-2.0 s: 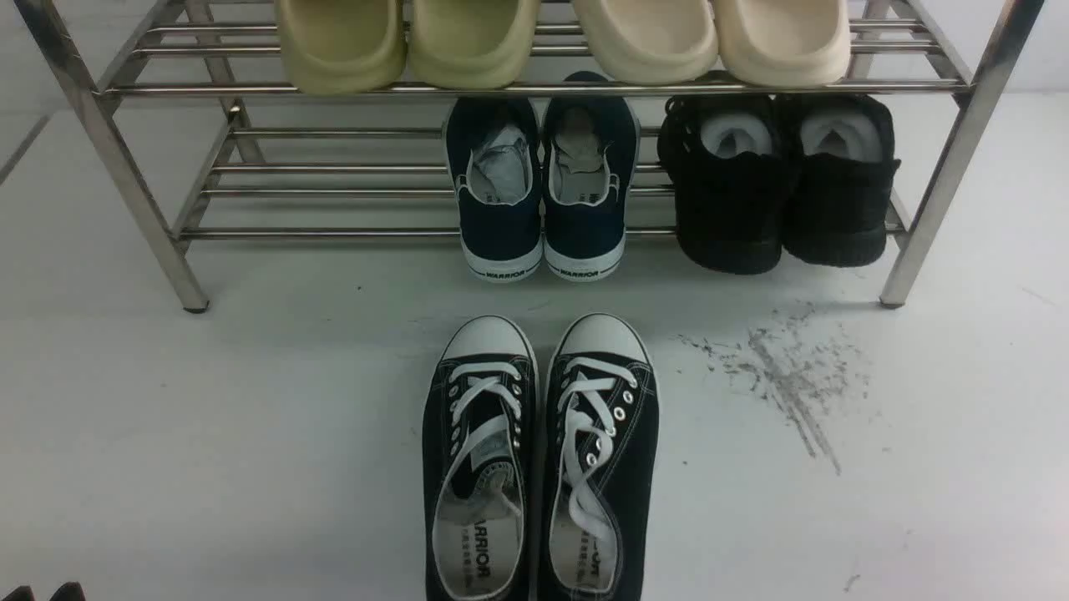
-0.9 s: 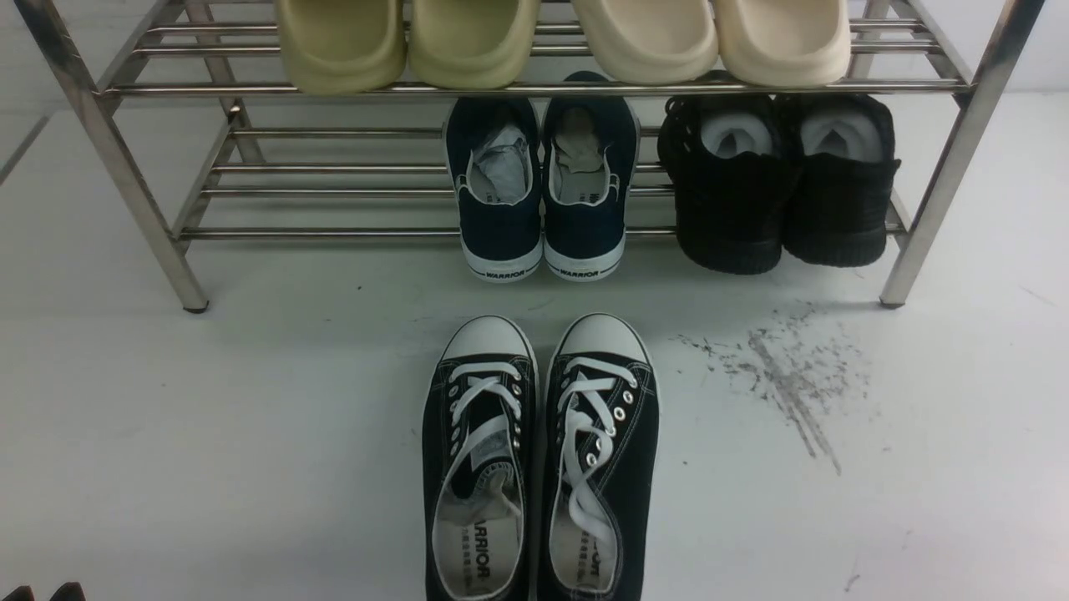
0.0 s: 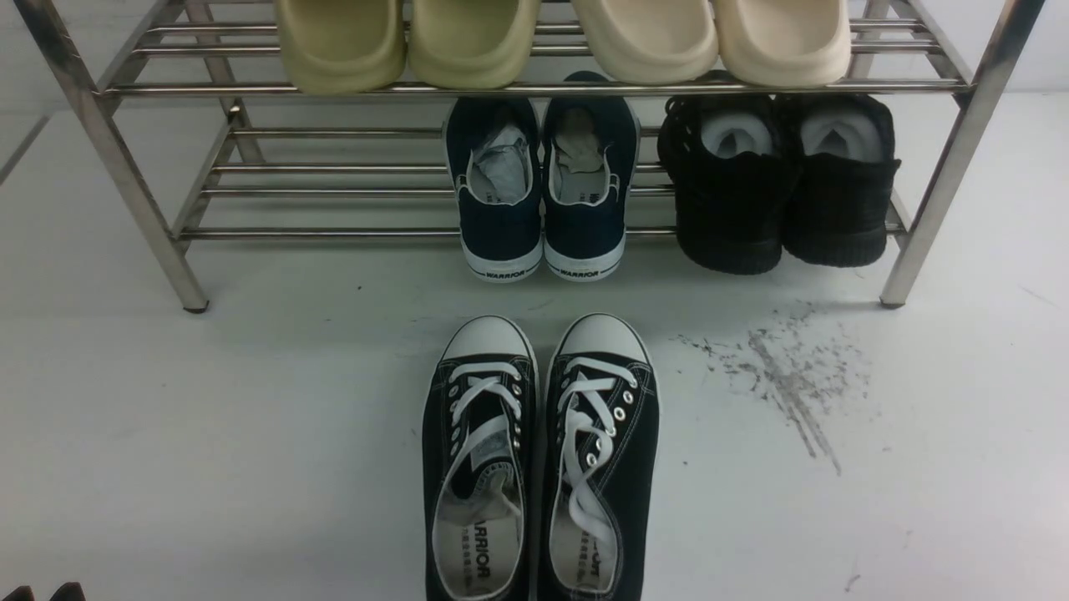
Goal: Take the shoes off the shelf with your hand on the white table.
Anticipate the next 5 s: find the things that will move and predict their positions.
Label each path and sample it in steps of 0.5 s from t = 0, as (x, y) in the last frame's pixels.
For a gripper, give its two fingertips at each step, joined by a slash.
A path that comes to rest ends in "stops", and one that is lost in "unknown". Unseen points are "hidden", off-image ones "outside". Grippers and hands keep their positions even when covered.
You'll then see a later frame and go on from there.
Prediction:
navy slip-on shoe: (496, 182) (496, 182) (496, 182) (496, 182) (496, 182) (496, 182) (496, 182) (496, 182) (496, 182) (496, 185) (503, 214)
robot's right gripper: outside (1067, 585)/outside outside outside (845, 458)/(848, 457) (541, 299)/(567, 287) (418, 211)/(483, 189) (451, 186)/(511, 173) (442, 206)/(494, 193) (468, 204)/(477, 201) (473, 223)/(483, 219)

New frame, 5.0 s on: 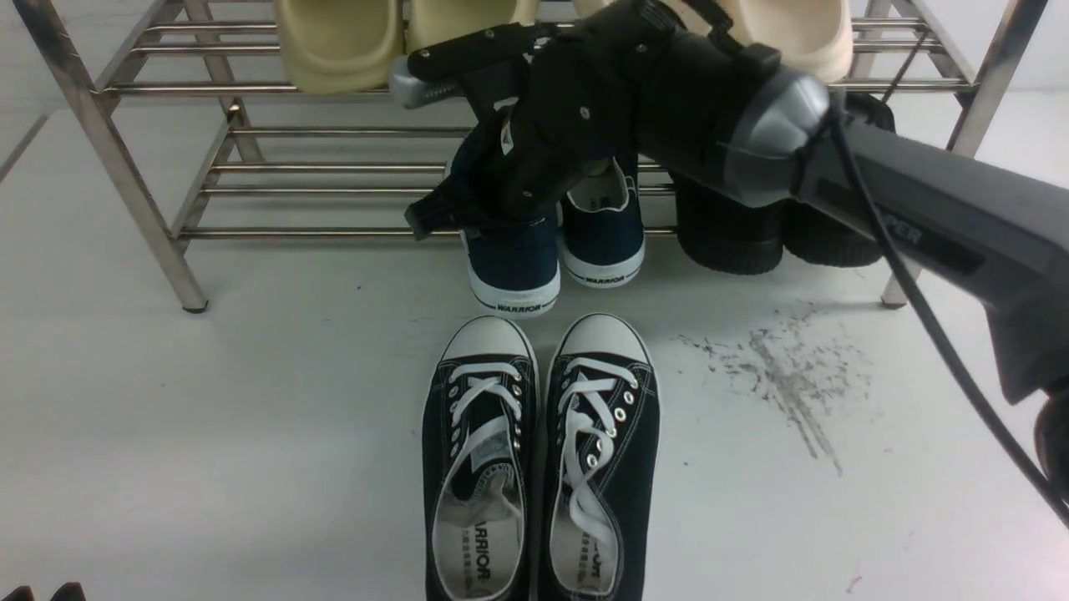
navy slip-on shoe: (503, 214) (515, 250) (620, 316) (725, 381) (767, 427) (759, 453) (750, 470) stops
robot's right gripper: (473, 223)/(483, 219) (478, 233)/(489, 227) (588, 131)/(599, 123) (852, 414)/(865, 409) (724, 439)/(735, 435) (701, 485)/(712, 482) (695, 535)/(730, 521) (653, 446)/(735, 403) (536, 234)/(604, 206) (525, 197)/(584, 177) (530, 228)/(583, 201)

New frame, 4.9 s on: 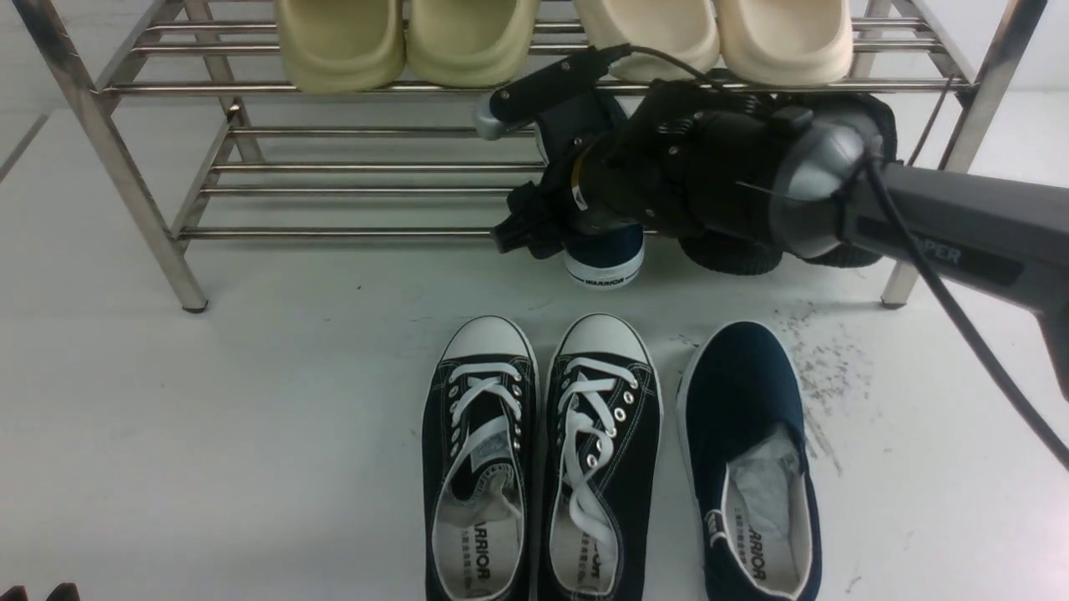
navy slip-on shoe: (593, 182) (595, 177) (608, 209) (661, 217) (797, 262) (969, 421) (891, 440) (874, 455) (871, 457) (865, 463) (864, 462)
robot's right gripper: (530, 224)/(584, 199) (551, 230)/(576, 216) (587, 233)/(592, 230) (589, 256)/(594, 252) (759, 249)/(765, 244) (911, 445)/(919, 442) (853, 498)/(860, 496) (805, 504)/(816, 500) (777, 539)/(821, 522) (778, 518)/(867, 487) (984, 515)/(994, 510)

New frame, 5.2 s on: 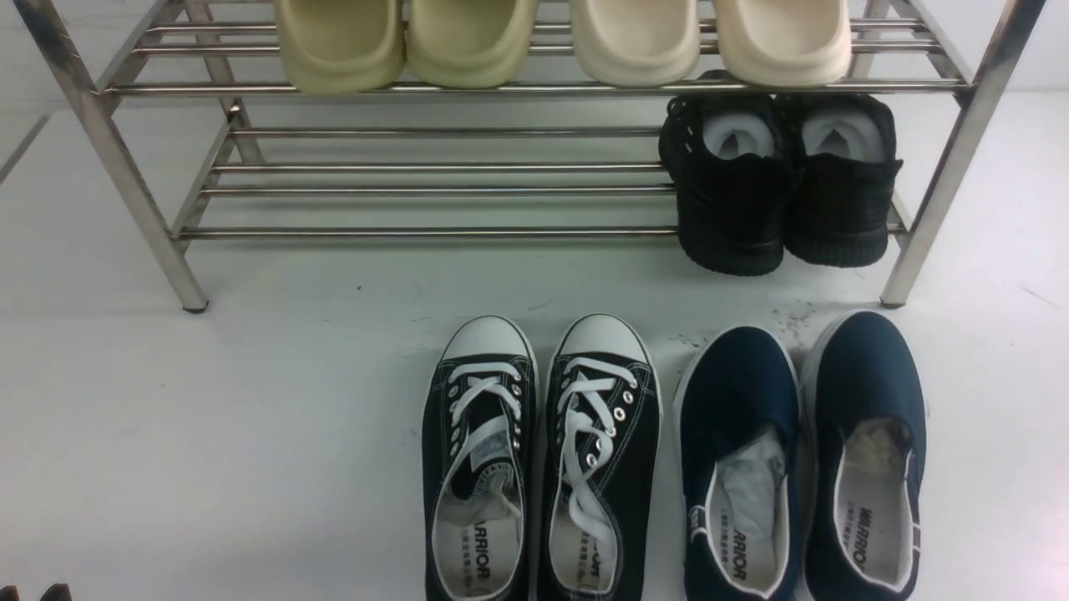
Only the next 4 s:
robot's right gripper: outside (1050, 513)/(1050, 513) (1046, 503)/(1047, 502) (1046, 498)/(1048, 497) outside outside outside stops

